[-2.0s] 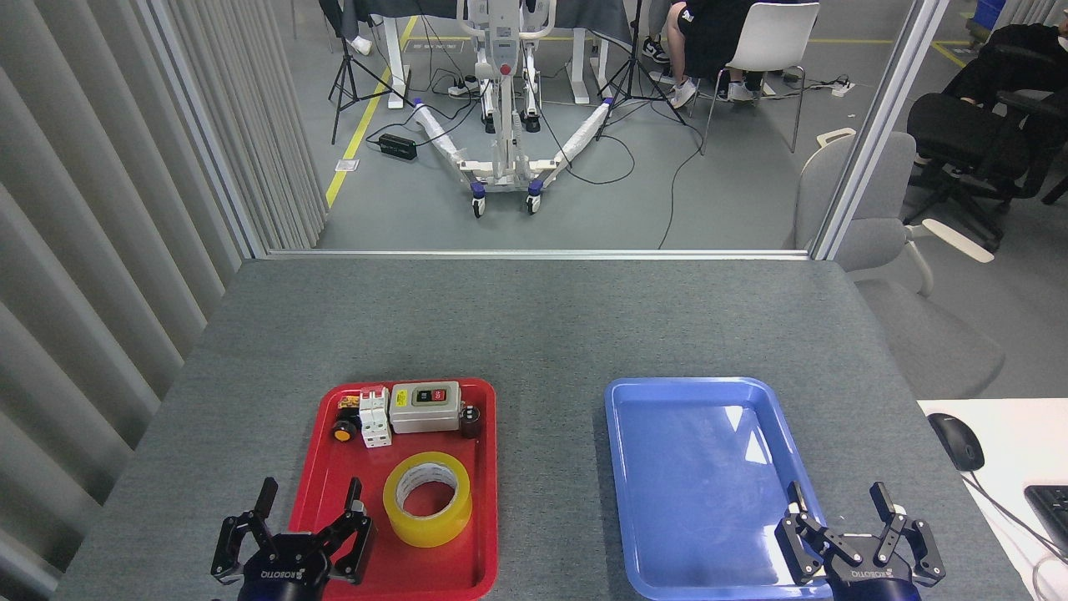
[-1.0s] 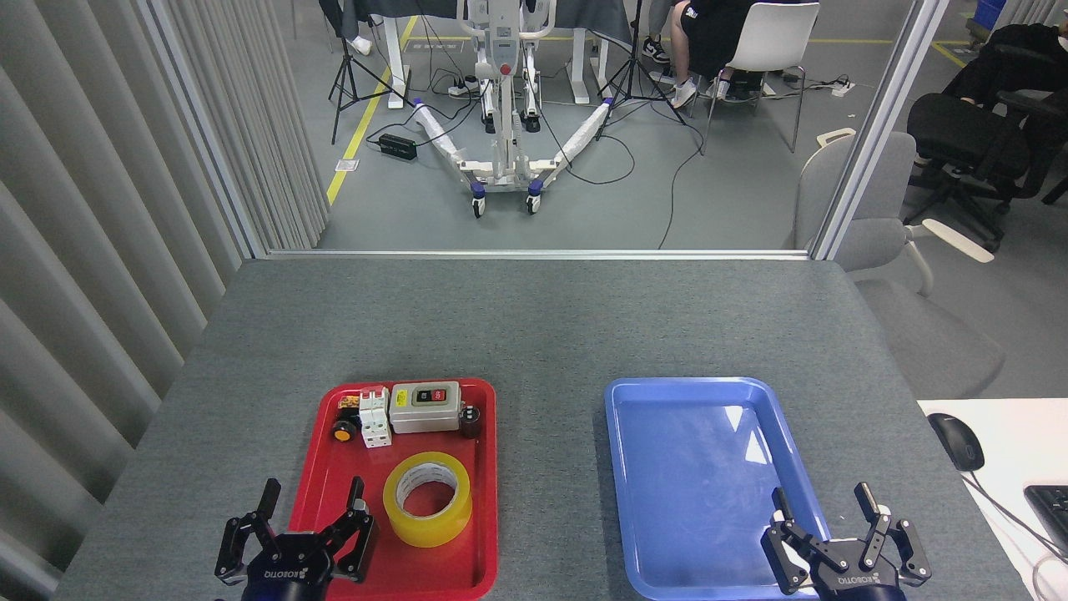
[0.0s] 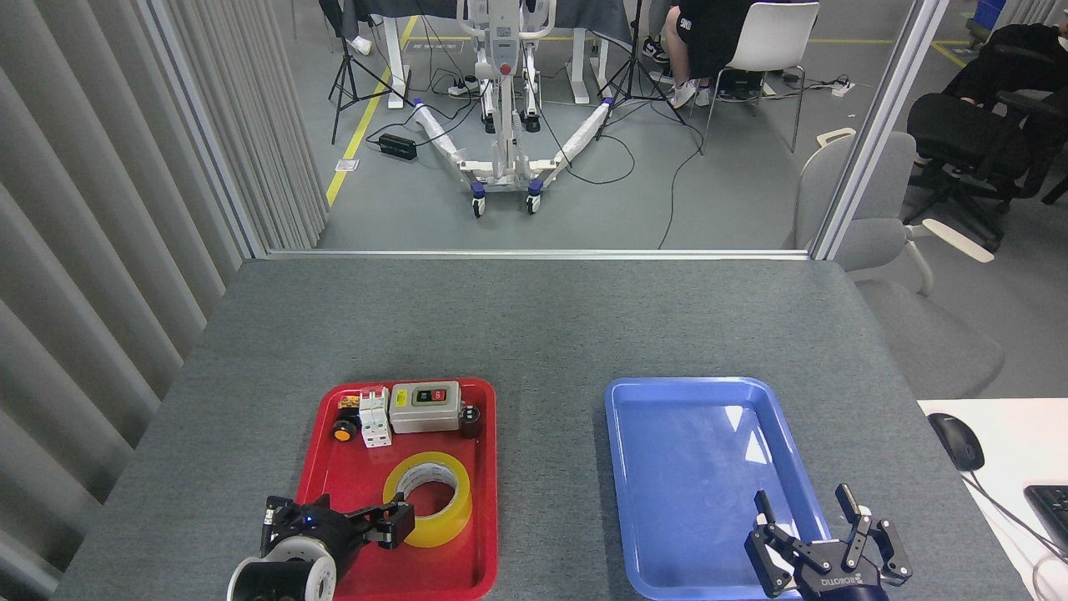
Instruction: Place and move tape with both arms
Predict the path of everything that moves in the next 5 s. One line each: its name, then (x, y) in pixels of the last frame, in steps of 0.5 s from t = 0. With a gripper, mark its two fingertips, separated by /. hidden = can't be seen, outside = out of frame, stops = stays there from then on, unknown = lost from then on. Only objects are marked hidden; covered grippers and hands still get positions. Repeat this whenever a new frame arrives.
yellow tape roll: (427, 499) (427, 499) (427, 499) (430, 500) (432, 494) (423, 460) (501, 481) (579, 557) (602, 579) stops
robot's left gripper: (329, 498)/(398, 496) (362, 492)/(426, 490) (364, 492)/(423, 486) (385, 486)/(415, 488) (410, 486)/(410, 486) (381, 455)/(381, 455) (489, 493)/(489, 493) (571, 567)/(571, 567) (590, 593)/(590, 593) stops
robot's right gripper: (837, 485)/(762, 492) (836, 484)/(761, 491) (821, 486)/(748, 494) (810, 485)/(737, 495) (809, 486)/(736, 496) (816, 488)/(742, 495) (795, 472)/(723, 488) (749, 493)/(713, 544) (696, 533)/outside (619, 540)/(603, 593) (601, 526)/(586, 566)

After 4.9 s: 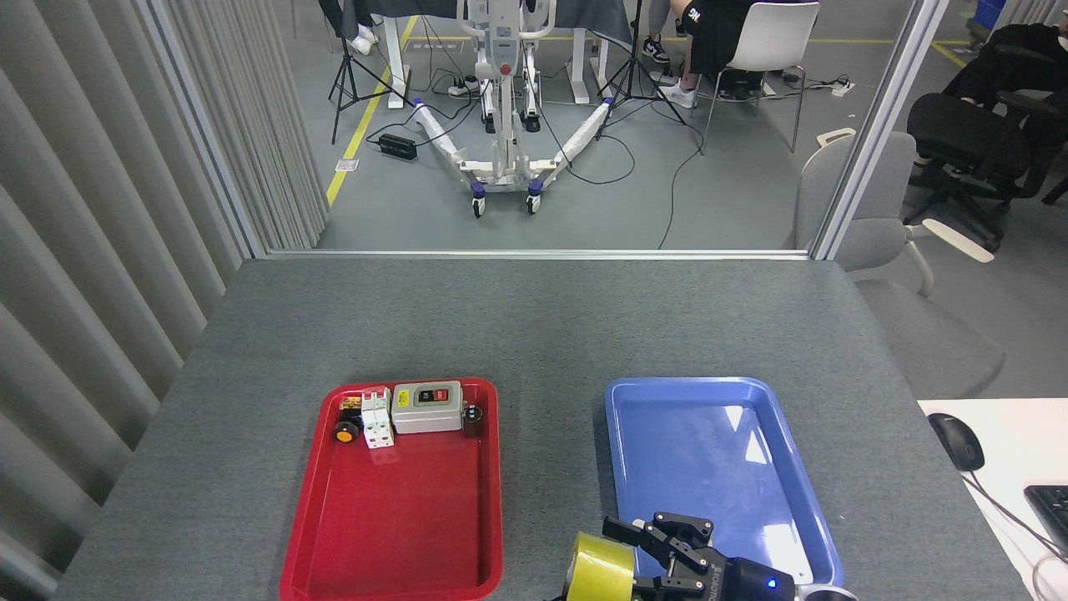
yellow tape roll: (599, 584) (586, 581) (575, 583) (566, 582) (563, 566) (629, 486) (695, 451) (715, 464) (719, 464) (714, 471) (714, 474)
robot's left gripper: (585, 595)/(585, 595) (573, 590)/(573, 590) (560, 589)/(560, 589) (532, 591)/(542, 585) (513, 572)/(520, 568) (308, 434)/(357, 433) (335, 472)/(405, 466) (332, 469)/(403, 462) (298, 464)/(372, 466) (296, 460)/(370, 461) (282, 456)/(357, 451)
robot's right gripper: (605, 525)/(589, 566) (577, 540)/(565, 575) (574, 550)/(568, 569) (574, 549)/(568, 566) (563, 544)/(556, 561) (663, 441)/(654, 451) (730, 444)/(721, 443) (756, 476)/(744, 474) (761, 482)/(743, 477) (765, 467)/(736, 459) (785, 433)/(727, 421)

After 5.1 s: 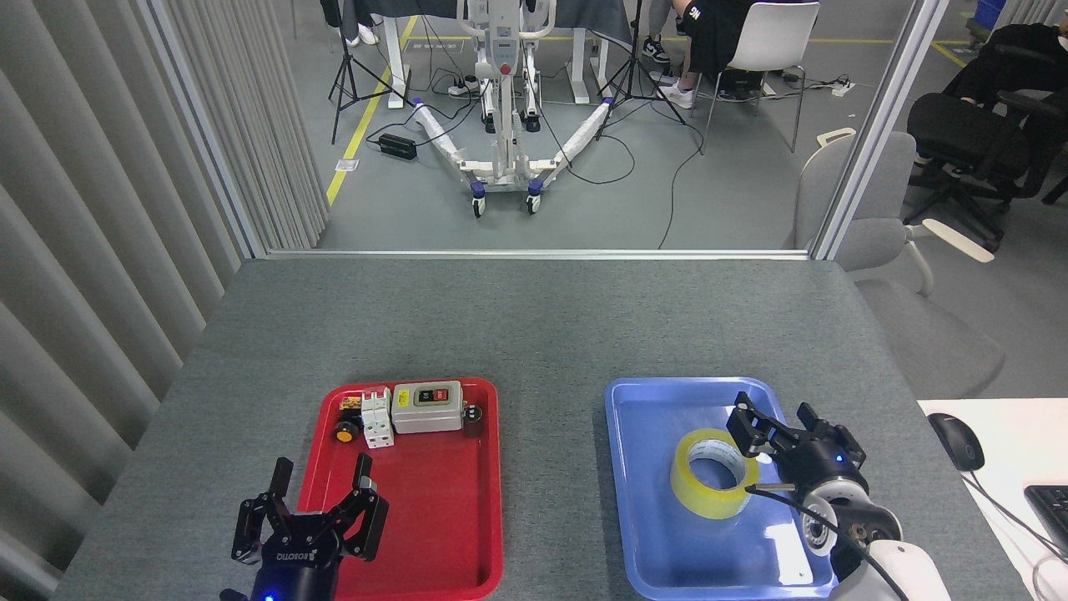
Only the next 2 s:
robot's left gripper: (286, 454)/(359, 449) (285, 466)/(358, 463) (277, 473)/(350, 471) (282, 479)/(355, 477) (284, 485)/(356, 483)
robot's right gripper: (802, 409)/(741, 400) (851, 412)/(774, 421) (879, 476)/(800, 480) (880, 478)/(799, 482) (878, 492)/(798, 495)

